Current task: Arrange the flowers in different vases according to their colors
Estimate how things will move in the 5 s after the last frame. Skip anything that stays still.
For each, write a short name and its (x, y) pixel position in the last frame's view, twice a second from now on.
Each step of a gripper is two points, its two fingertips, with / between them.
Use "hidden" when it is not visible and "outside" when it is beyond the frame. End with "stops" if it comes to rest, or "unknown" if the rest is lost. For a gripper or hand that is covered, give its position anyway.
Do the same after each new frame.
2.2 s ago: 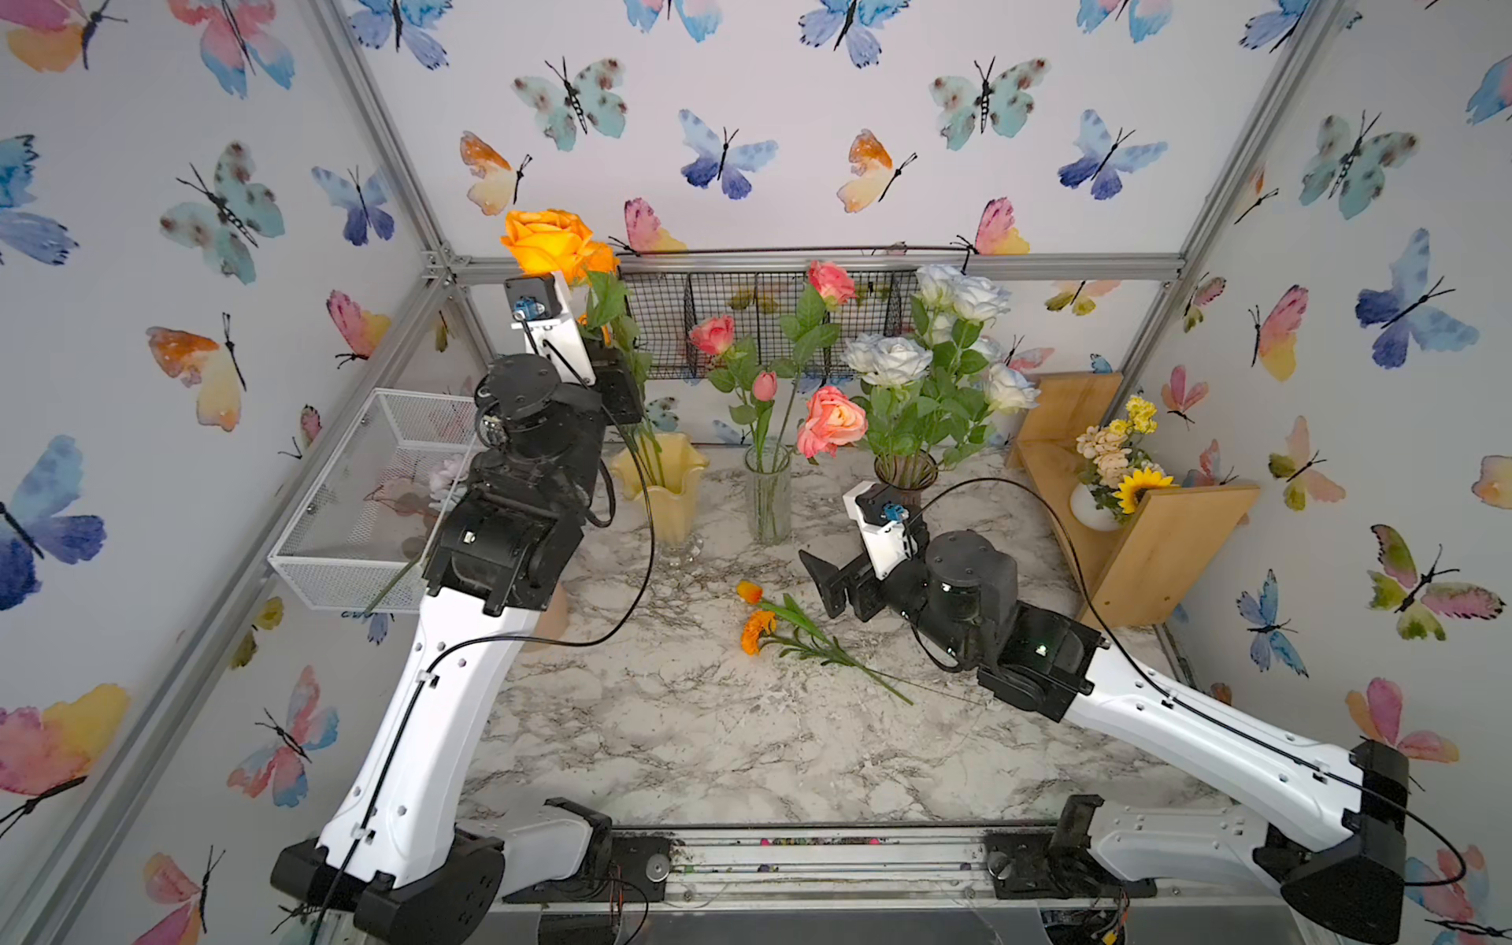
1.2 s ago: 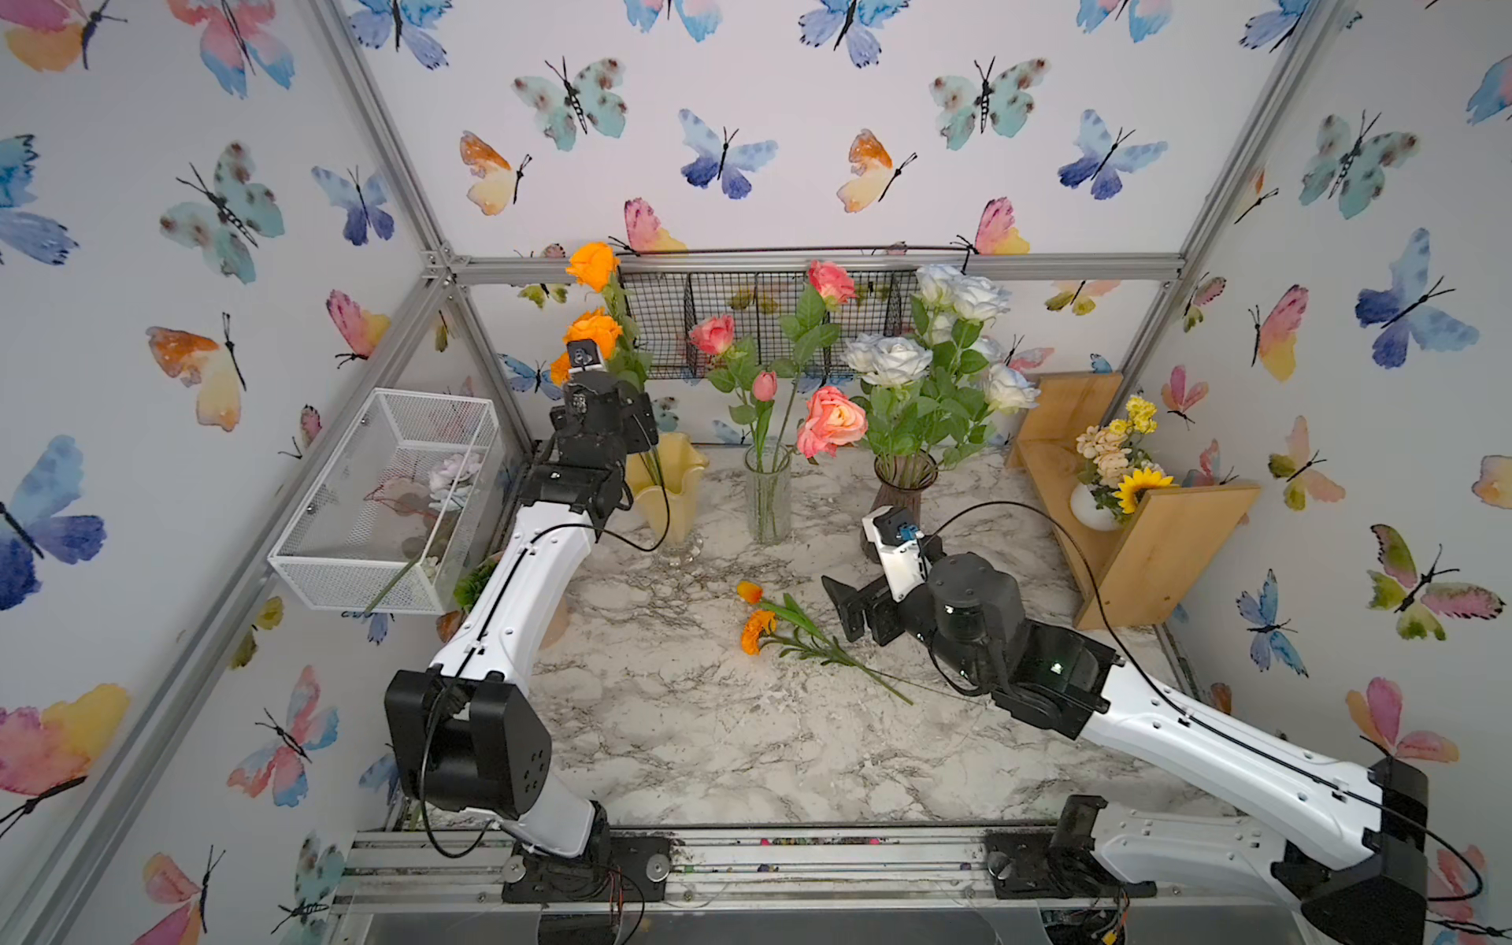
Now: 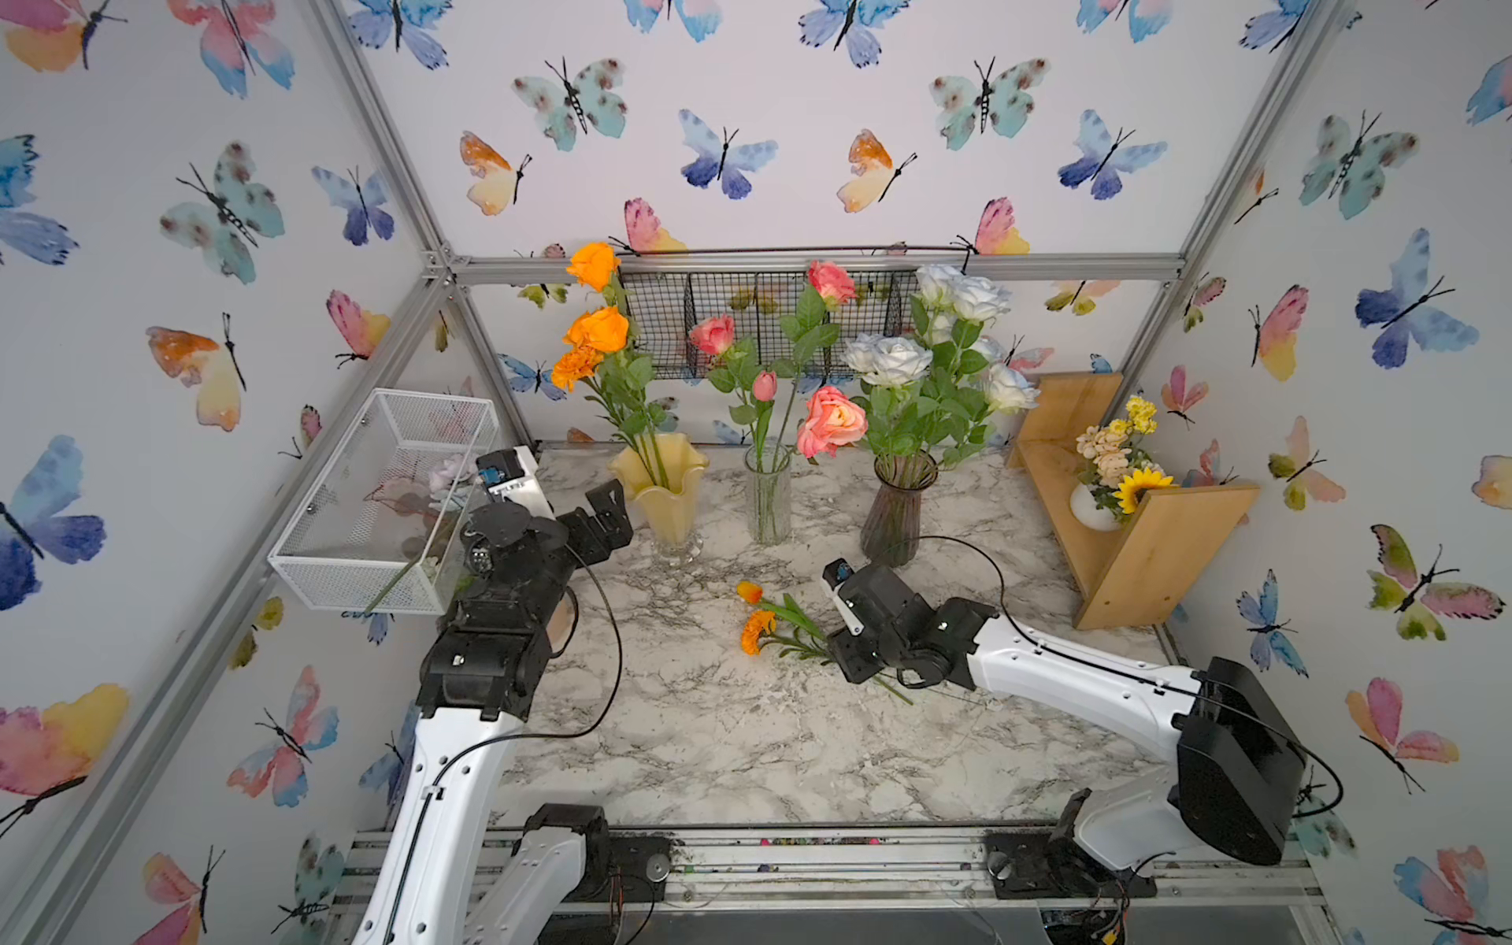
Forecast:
orange tulip: (817, 638) (817, 638) (815, 632) (804, 610) (779, 562) (758, 560) (753, 558) (705, 496) (657, 434) (634, 415) (642, 466)
robot's left gripper: (552, 504)/(617, 483) (584, 567)/(643, 550) (591, 571)/(649, 555) (604, 579)/(659, 563) (651, 584)/(690, 565) (712, 557)/(744, 546) (731, 525)/(732, 525) (685, 470)/(687, 469) (609, 356)/(611, 356) (615, 338)/(616, 338) (595, 390)/(663, 384)
robot's right gripper: (833, 648)/(860, 632) (814, 636)/(834, 625) (806, 633)/(818, 626) (803, 610)/(805, 608) (774, 566)/(777, 564) (745, 566)/(747, 563) (746, 573)/(749, 569) (758, 576)/(805, 527) (802, 562)/(859, 519) (810, 559)/(869, 520) (807, 605)/(859, 566)

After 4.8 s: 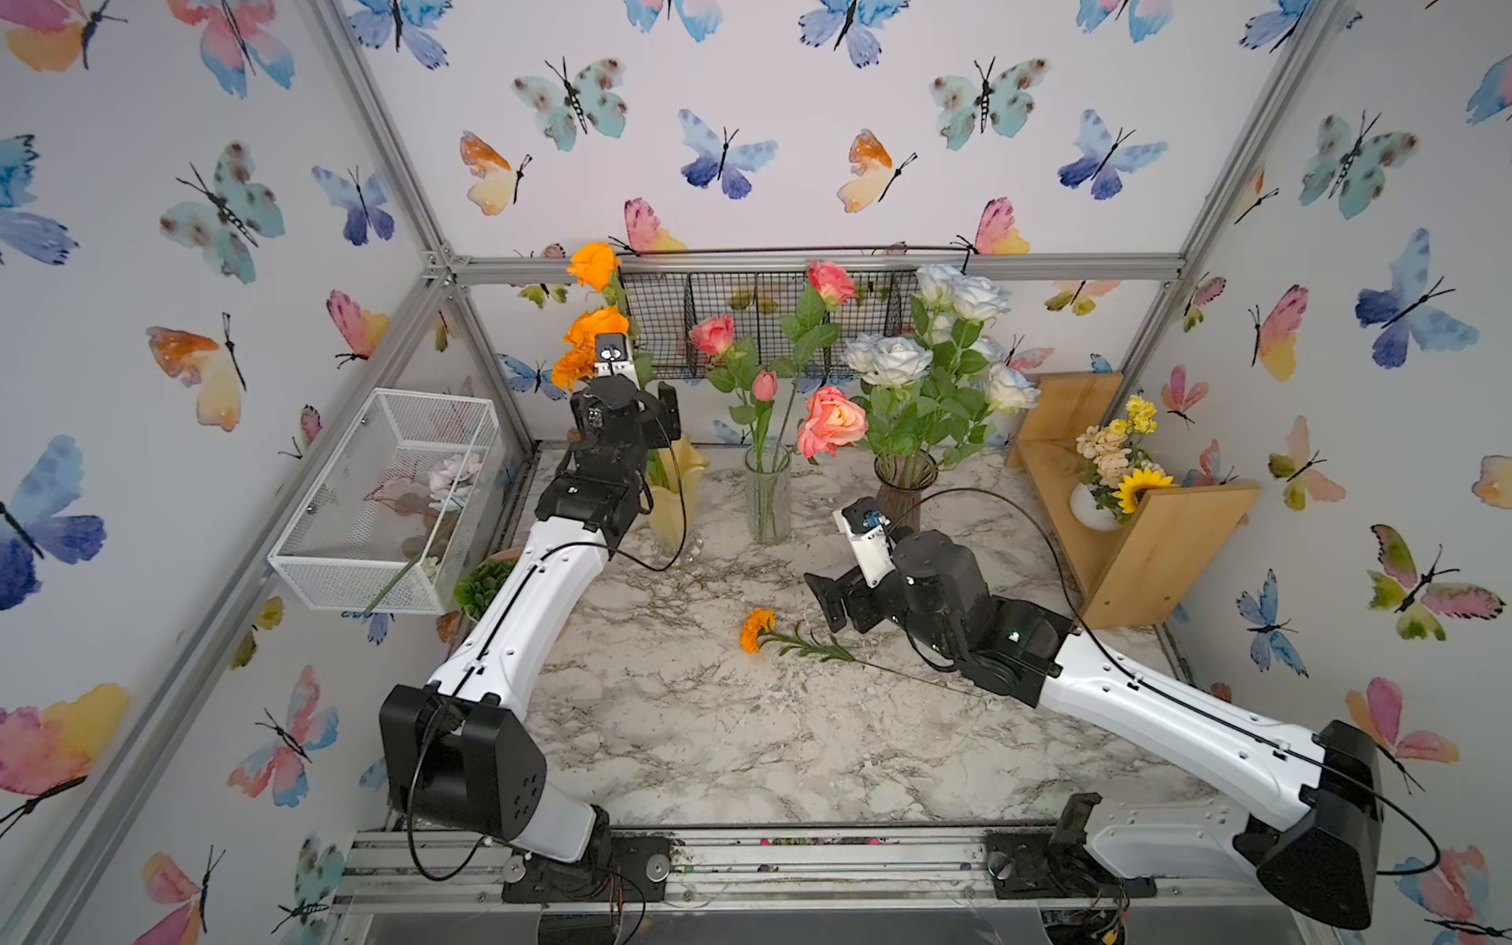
orange tulip: (640, 456) (644, 485) stops
orange marigold: (832, 650) (832, 650) (832, 650) (832, 650) (832, 650) (832, 650) (820, 642) (789, 602) (782, 580) (782, 580) (767, 547)
robot's left gripper: (602, 388)/(658, 384) (574, 394)/(647, 385) (531, 403)/(611, 386) (526, 522)/(602, 505) (574, 591)/(637, 574) (585, 603)/(644, 585) (618, 611)/(670, 593) (693, 609)/(730, 593) (745, 564)/(767, 558) (755, 543)/(767, 540) (765, 538)/(765, 538)
robot's right gripper: (807, 576)/(864, 538) (809, 641)/(856, 603) (815, 678)/(854, 641) (819, 690)/(852, 645) (827, 680)/(853, 642) (824, 669)/(846, 639) (822, 651)/(823, 650) (780, 605)/(781, 603) (772, 580)/(773, 579) (775, 588)/(776, 586) (767, 599)/(784, 576)

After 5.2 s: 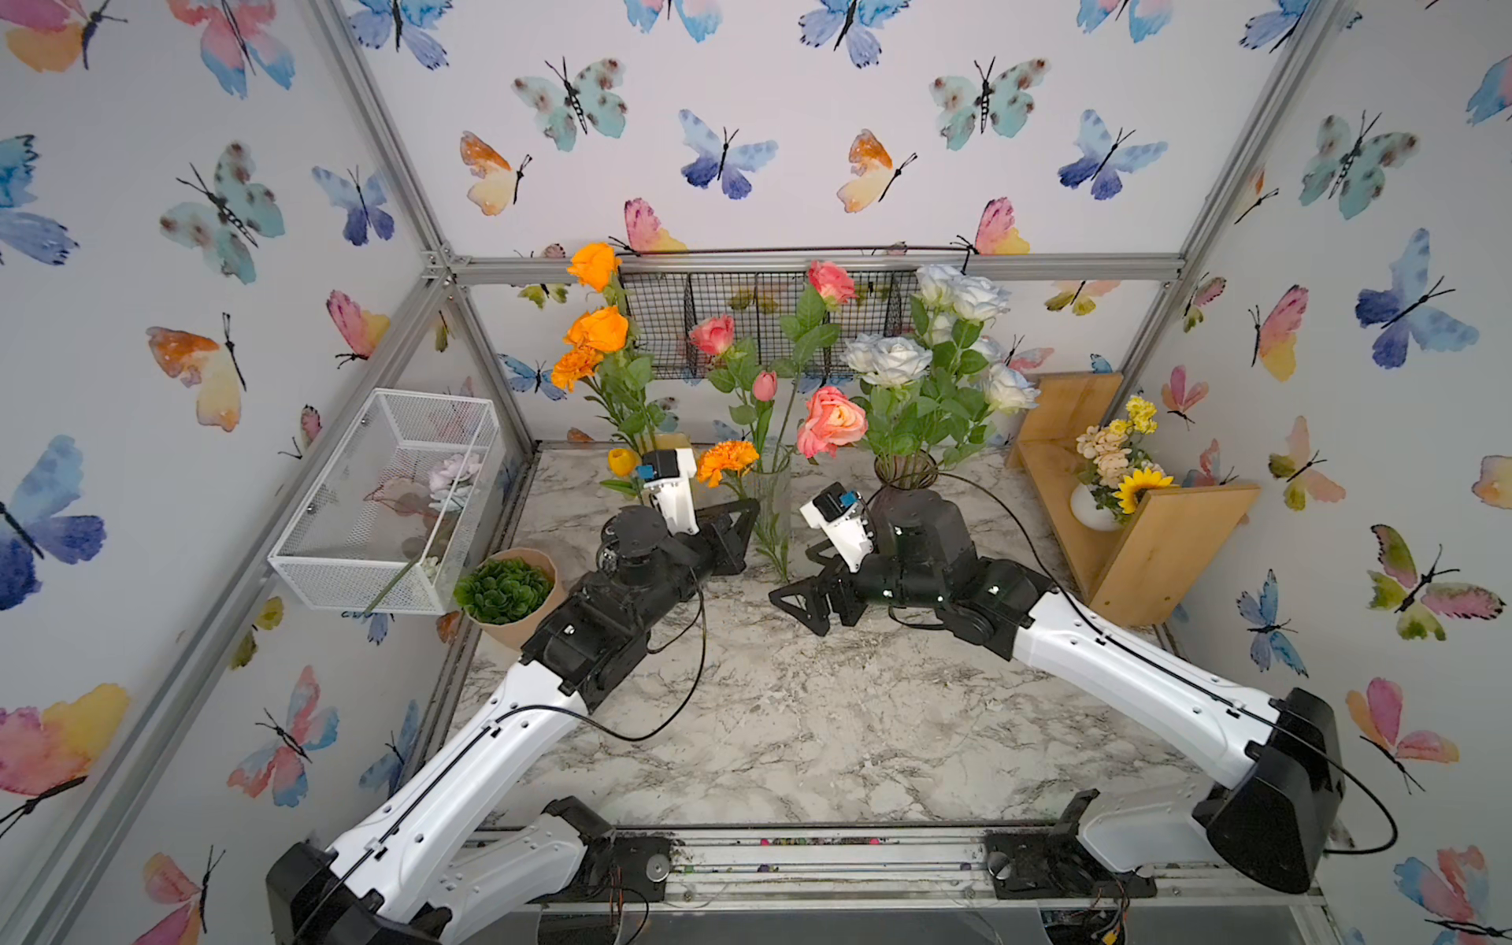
orange marigold: (758, 527) (667, 387) (638, 356) (652, 402) (666, 449) (683, 479) stops
robot's left gripper: (750, 502)/(751, 502) (627, 312)/(628, 311) (621, 325)/(623, 325) (599, 362)/(668, 358) (569, 354)/(643, 342) (523, 512)/(597, 496) (558, 609)/(623, 592) (561, 594)/(624, 583) (580, 590)/(639, 585) stops
robot's right gripper: (772, 596)/(807, 555) (801, 568)/(845, 526) (794, 578)/(838, 538) (795, 577)/(839, 536) (806, 563)/(853, 524) (908, 556)/(976, 549) (987, 585)/(1060, 600) (1013, 603)/(1082, 621) (983, 565)/(1049, 572) (998, 577)/(1062, 583) (994, 577)/(1058, 583)

